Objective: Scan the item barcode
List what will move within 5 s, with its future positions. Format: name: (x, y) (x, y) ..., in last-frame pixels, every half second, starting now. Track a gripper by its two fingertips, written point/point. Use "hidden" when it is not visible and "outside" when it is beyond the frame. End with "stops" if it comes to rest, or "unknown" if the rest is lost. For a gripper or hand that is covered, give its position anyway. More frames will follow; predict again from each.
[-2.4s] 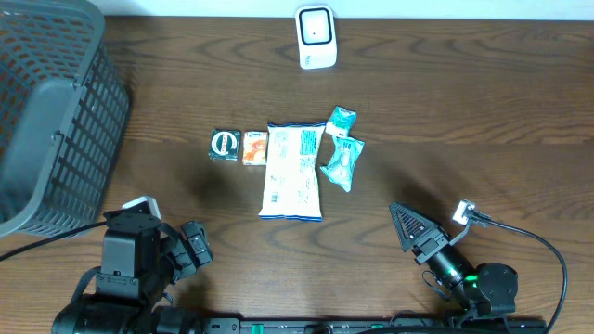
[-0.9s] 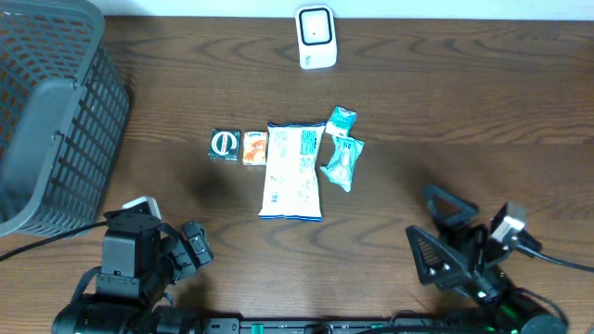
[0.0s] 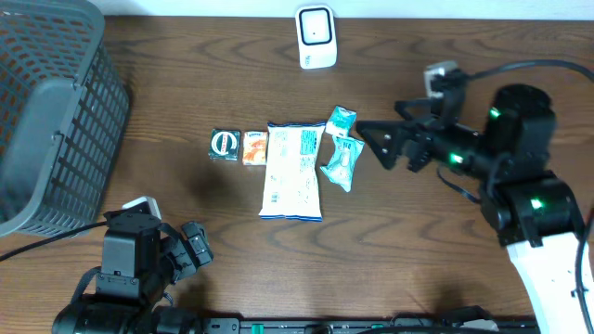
teal wipes packet: (343, 163) (343, 163) (343, 163) (343, 163) (343, 163) (343, 163) (343, 163) (348, 161) (355, 167) stops
robot's right gripper: (358, 125)/(392, 107) (338, 124)/(383, 115) (329, 133)/(368, 126) (336, 151)/(359, 148) (339, 147)/(348, 146) (338, 155)/(339, 155) (333, 163)/(333, 163) (349, 176)/(349, 176) (379, 174)/(379, 174) (366, 156)/(391, 158) (361, 149)/(398, 152)

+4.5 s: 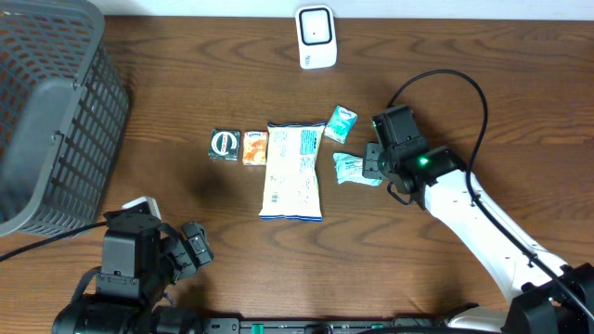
teal wipes packet: (358, 170) (358, 170) (358, 170) (358, 170) (359, 173) (363, 181) (372, 193) (375, 198) (378, 202) (389, 216) (389, 216)
robot's right gripper: (366, 156)/(391, 158) (361, 149)/(398, 152) (364, 148)/(401, 146) (356, 157)/(378, 152) (350, 153)/(365, 152) (356, 175)/(371, 174) (360, 173)/(383, 172) (367, 185)/(370, 185) (355, 194)/(374, 196) (348, 207)/(389, 210) (363, 208)/(380, 207)

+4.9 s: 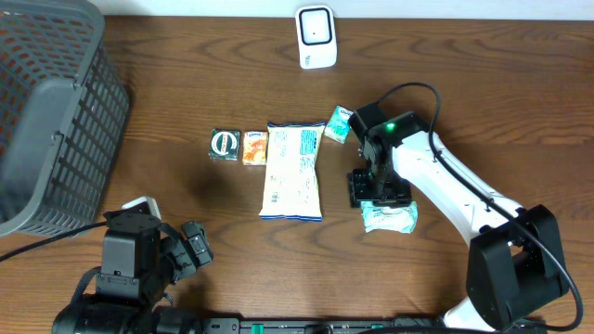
robot's right gripper: (358, 207)/(385, 207) (364, 207)/(364, 207) (382, 229)/(382, 229) (406, 229)/(406, 229) (413, 218)/(413, 218) (395, 189)/(396, 190) (380, 191)/(389, 192) (365, 207)/(374, 206) stops

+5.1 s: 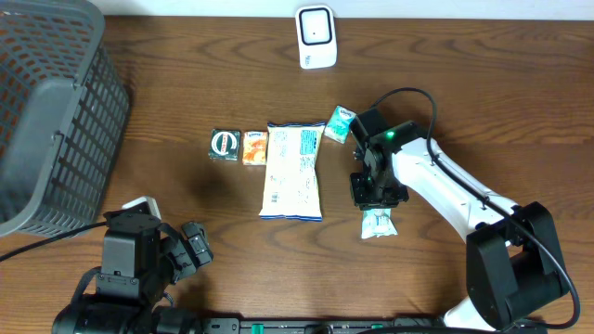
robot's right gripper: (362, 207)/(373, 206) (361, 207)/(373, 206) (363, 202)/(373, 201) (359, 203)/(372, 201) (362, 209)/(381, 207) (370, 214)/(391, 212) (365, 210)/(386, 207) (378, 218)/(389, 216) (366, 207)/(366, 207) (349, 210)/(370, 206) (357, 224)/(381, 217)

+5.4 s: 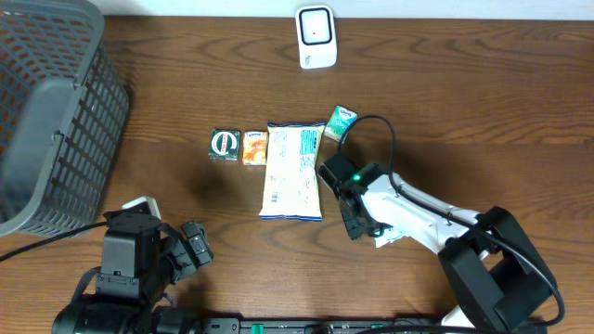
teal wipes packet: (381, 220) (364, 209) (342, 197) (330, 197) (335, 202) (337, 201) (337, 201) (337, 201) (337, 201) (337, 203) (348, 205)
robot's right gripper: (360, 228)/(385, 220) (380, 219)/(380, 219) (331, 195)/(331, 195) (326, 207)/(326, 207) (357, 206)/(363, 209) (364, 194)/(382, 201) (346, 195)/(376, 200) (348, 209)/(381, 215) (344, 195)/(356, 195) (325, 197)/(327, 197) (366, 208)/(373, 207)

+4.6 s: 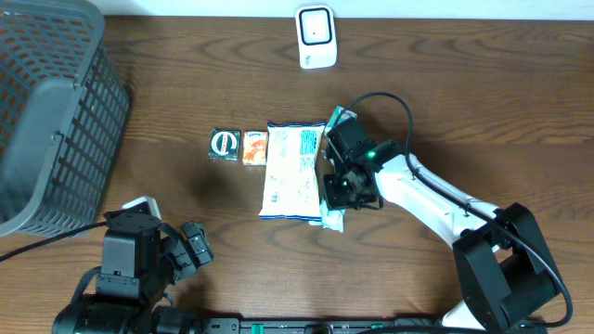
teal wipes packet: (337, 203) (350, 205) (364, 208) (369, 209) (369, 207) (353, 196) (338, 189) (355, 202) (399, 203) stops
robot's right gripper: (329, 202)/(332, 202) (368, 206)/(381, 204) (339, 203)/(367, 194) (352, 212)/(381, 204) (361, 219)/(382, 213) (363, 211)/(364, 211) (324, 195)/(324, 195) (351, 210)/(353, 212) (390, 209)/(400, 214) (406, 198)/(424, 204) (391, 199)/(416, 206)

